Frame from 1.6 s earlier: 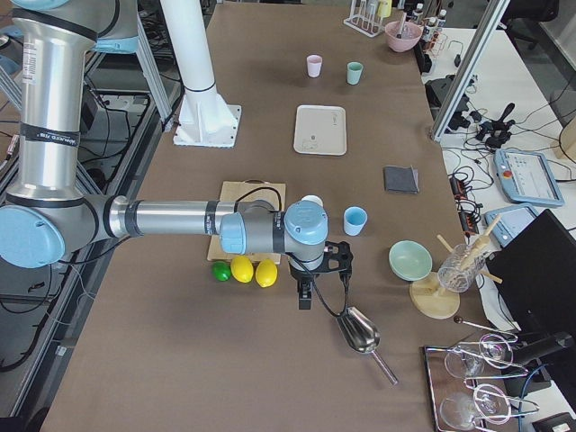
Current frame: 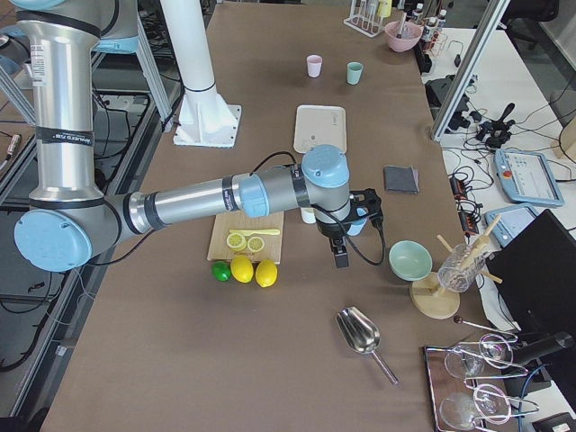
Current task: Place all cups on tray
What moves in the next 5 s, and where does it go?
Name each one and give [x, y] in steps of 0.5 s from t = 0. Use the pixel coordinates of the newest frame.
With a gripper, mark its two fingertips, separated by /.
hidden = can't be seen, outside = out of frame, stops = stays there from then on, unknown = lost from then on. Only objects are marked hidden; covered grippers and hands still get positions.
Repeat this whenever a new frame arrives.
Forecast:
pink cup: [314, 66] [314, 66] [314, 66] [314, 66] [314, 66] [314, 66] [314, 66] [314, 72] [314, 85] [314, 96] [311, 102]
robot's left gripper: outside outside outside/[336, 1] [328, 23]/[326, 28] [323, 41]/[321, 46] [319, 49]/[318, 54] [316, 57]/[314, 62] [315, 61]/[315, 61] [321, 73]/[321, 73] [312, 92]/[312, 92] [308, 99]/[308, 101]
robot's right gripper: [334, 234]/[341, 264] [330, 238]/[338, 269] [329, 226]/[332, 253] [331, 210]/[332, 236] [331, 208]/[332, 233] [331, 208]/[333, 233] [331, 209]/[332, 234] [331, 209]/[332, 234] [332, 212]/[333, 237] [344, 211]/[345, 236] [351, 210]/[353, 234]

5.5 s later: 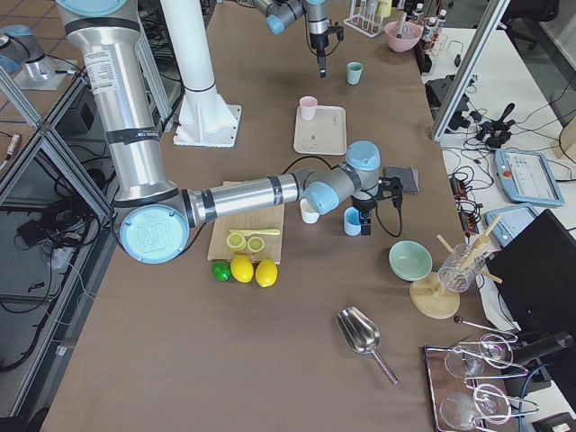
blue cup: [355, 220] [355, 220] [355, 214] [357, 190] [348, 166] [336, 142] [332, 132] stops
robot's left gripper: [322, 69]/[322, 77] [329, 46]/[328, 54] [330, 43]/[329, 52] [332, 41]/[330, 49] [338, 27]/[336, 35] [340, 25]/[338, 33] [341, 25]/[338, 34] [348, 32]/[346, 41] [356, 43]/[354, 52] [355, 58]/[354, 66] [351, 69]/[351, 71]
robot's right gripper: [363, 209]/[364, 233] [357, 215]/[360, 235] [352, 221]/[352, 232] [355, 197]/[355, 197] [349, 152]/[349, 153] [330, 134]/[330, 134] [331, 128]/[329, 135] [334, 114]/[329, 131] [326, 130]/[322, 148] [320, 142]/[318, 160] [320, 147]/[319, 165]

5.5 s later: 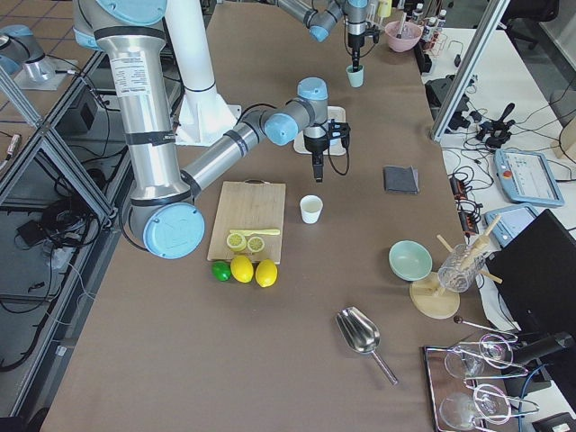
green cup: [356, 76] [348, 90] [341, 100] [336, 108] stops
cream cup: [311, 209] [311, 209] [311, 209] [311, 209] [311, 209] [311, 209] [313, 191] [317, 162] [315, 146] [308, 140] [304, 136]
robot's left gripper: [354, 72]/[354, 72] [346, 86]/[346, 87] [333, 102]/[333, 102] [334, 97]/[335, 103] [348, 64]/[349, 73] [349, 55]/[349, 63] [349, 54]/[349, 63] [350, 53]/[349, 62] [355, 36]/[353, 45] [356, 26]/[353, 35] [354, 25]/[351, 34]
robot's right gripper: [318, 162]/[319, 181] [314, 181]/[316, 201] [312, 188]/[314, 209] [311, 193]/[313, 214] [314, 199]/[315, 220] [313, 209]/[314, 227] [312, 208]/[312, 213] [320, 175]/[319, 176] [310, 140]/[310, 140] [303, 135]/[303, 136] [310, 125]/[306, 139]

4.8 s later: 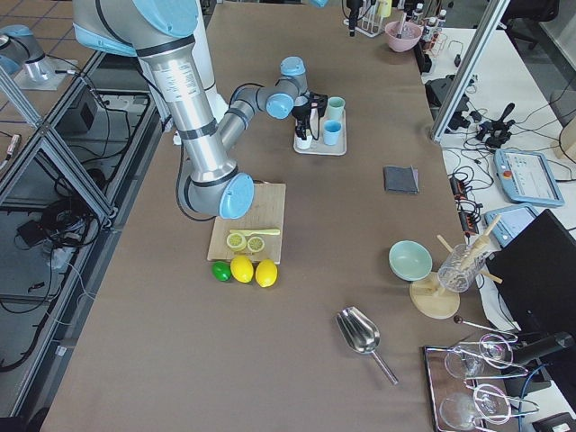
robot's left gripper: [355, 26]/[352, 35] [356, 10]/[352, 19] outside outside outside outside outside/[321, 1] outside/[320, 3] outside outside outside
robot's right gripper: [307, 129]/[304, 139] [319, 126]/[315, 143] [339, 161]/[340, 181] [333, 219]/[337, 245] [314, 264]/[313, 293] [318, 260]/[315, 291] [306, 268]/[301, 300] stops

